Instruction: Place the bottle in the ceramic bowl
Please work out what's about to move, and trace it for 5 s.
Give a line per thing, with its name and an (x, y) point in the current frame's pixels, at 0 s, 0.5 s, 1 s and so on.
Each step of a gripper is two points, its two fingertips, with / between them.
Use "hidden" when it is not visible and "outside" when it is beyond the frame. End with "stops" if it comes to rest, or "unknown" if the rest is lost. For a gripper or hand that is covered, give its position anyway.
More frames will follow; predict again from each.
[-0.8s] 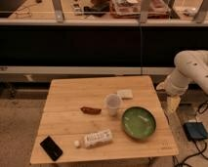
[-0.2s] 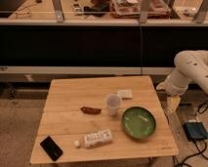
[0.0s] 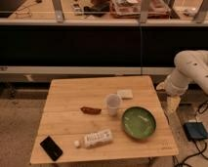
robot's right gripper: (168, 111)/(157, 90) (168, 111)/(157, 90) (168, 111)/(157, 90) (163, 114)/(152, 91) (151, 125)/(137, 100) (132, 132)/(118, 107) (115, 141)/(101, 117) (108, 142)/(95, 119) (107, 143)/(95, 120) (101, 147)/(89, 124) (104, 145)/(93, 123)

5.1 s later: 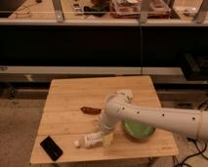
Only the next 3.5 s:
clear plastic bottle with white label: (95, 139) (93, 136) (91, 133) (100, 126) (118, 119) (130, 116) (133, 120) (134, 118)
robot's right gripper: (104, 144)/(93, 123) (102, 143)/(93, 126) (97, 137)/(94, 131) (102, 122)/(101, 120) (122, 116)/(121, 115) (135, 114)/(135, 112) (136, 122)/(134, 114) (139, 126)/(134, 107)

